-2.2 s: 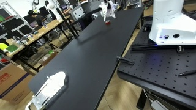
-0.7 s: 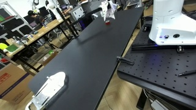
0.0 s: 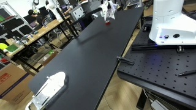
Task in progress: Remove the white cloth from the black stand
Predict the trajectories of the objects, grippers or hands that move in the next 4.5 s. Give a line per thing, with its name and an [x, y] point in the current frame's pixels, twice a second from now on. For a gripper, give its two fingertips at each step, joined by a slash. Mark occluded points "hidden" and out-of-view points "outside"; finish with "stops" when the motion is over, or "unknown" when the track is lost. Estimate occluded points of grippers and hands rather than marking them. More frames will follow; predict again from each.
white patterned cloth: [108, 10] [109, 10] [108, 9] [104, 7] [95, 9] [91, 17] [92, 31] [93, 39] stops
black robot gripper: [104, 5]/[109, 8] [107, 6]/[109, 8] [106, 3]/[108, 4] [105, 1]/[107, 2] outside [84, 14]/[85, 14] [85, 25]/[87, 25] [85, 31]/[88, 30] [81, 29]/[87, 27] [78, 27]/[87, 24]

